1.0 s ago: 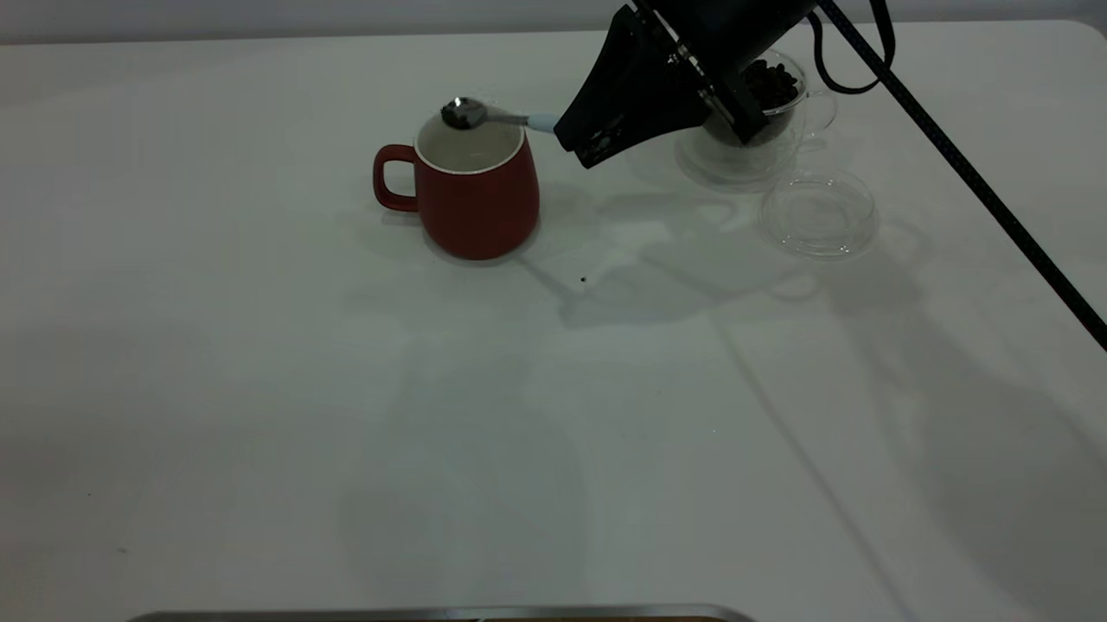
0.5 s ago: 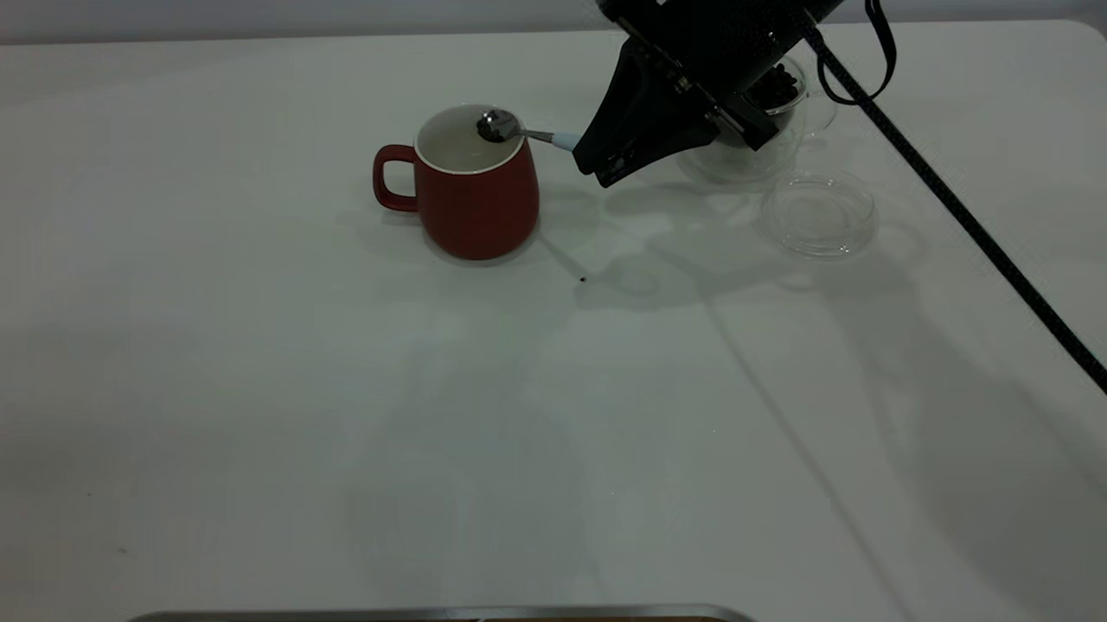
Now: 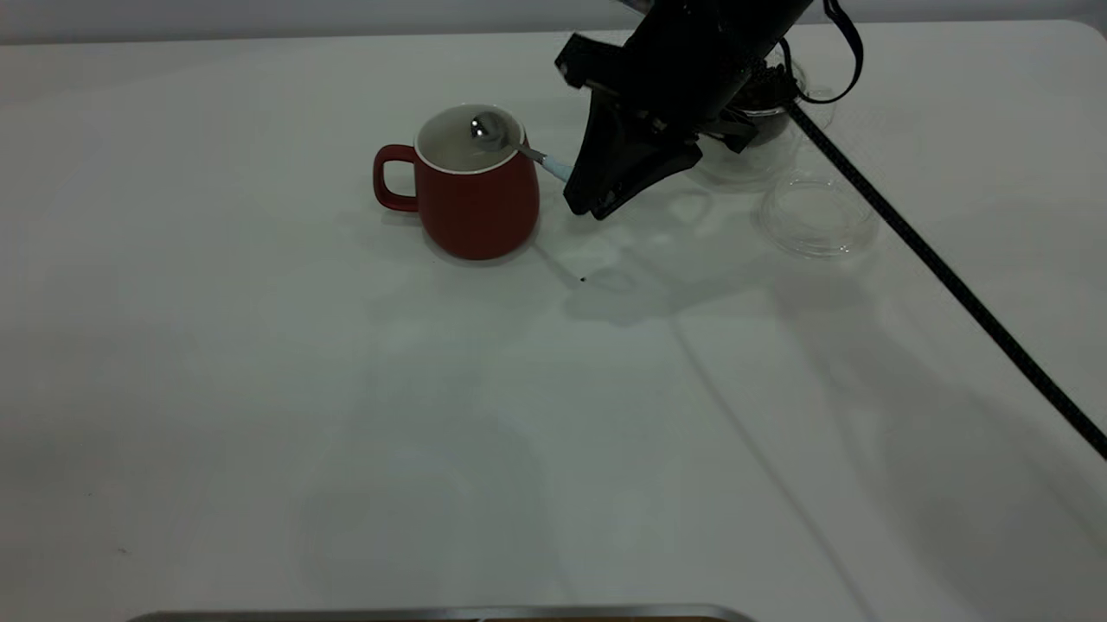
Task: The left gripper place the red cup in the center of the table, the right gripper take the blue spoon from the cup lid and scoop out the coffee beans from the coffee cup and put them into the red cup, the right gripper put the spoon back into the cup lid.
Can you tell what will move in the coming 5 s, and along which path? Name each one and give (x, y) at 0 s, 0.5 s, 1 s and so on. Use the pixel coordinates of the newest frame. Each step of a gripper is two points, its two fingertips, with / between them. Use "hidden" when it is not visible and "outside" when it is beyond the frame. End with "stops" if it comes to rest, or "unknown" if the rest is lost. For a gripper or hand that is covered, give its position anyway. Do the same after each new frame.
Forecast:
metal spoon with light blue handle: (522, 150) (568, 123) (682, 81) (795, 79) (839, 133) (832, 192) (820, 212) stops
black robot gripper: (567, 200)/(598, 218) (618, 164)/(651, 182) (735, 108)/(766, 136) (843, 98)/(871, 134) (875, 148)/(899, 183) (856, 199)/(876, 230) (828, 219)/(843, 246) (814, 218)/(826, 244) (810, 216)/(822, 242) stops

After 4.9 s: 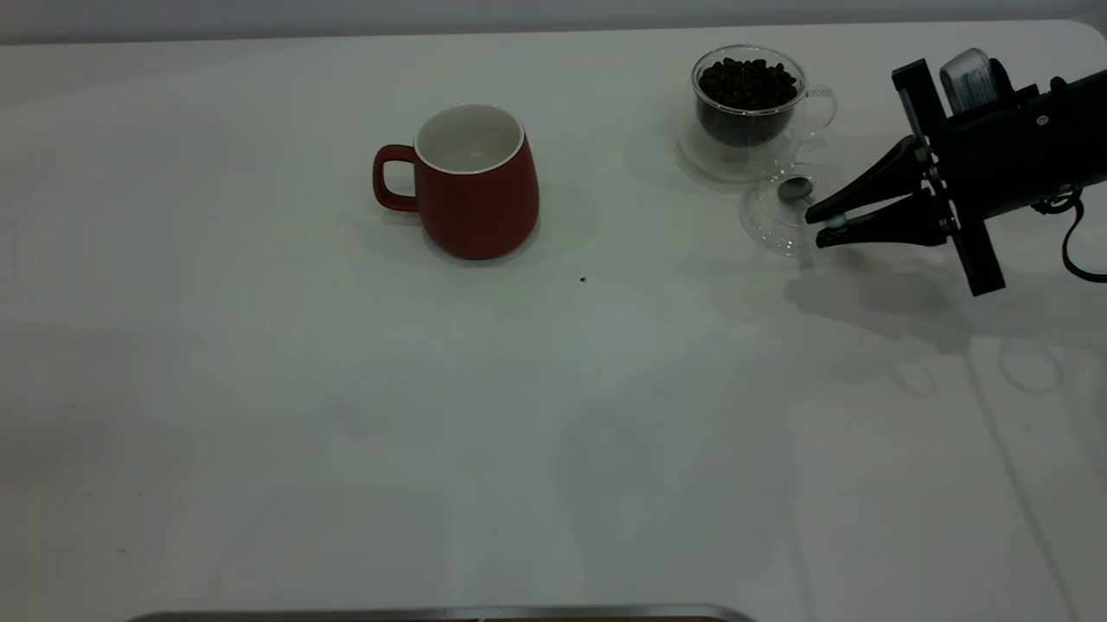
metal spoon with light blue handle: (811, 202) (838, 229) (823, 192) (815, 205) stops
clear glass cup lid: (799, 209) (831, 209) stops
black robot gripper: (806, 216)/(818, 242) (794, 254)/(805, 278) (780, 209)/(787, 235) (770, 217)/(777, 243) (764, 225)/(768, 251) (764, 222)/(769, 253) (777, 208)/(785, 244) (807, 176)/(824, 210) (837, 143)/(862, 176) outside outside

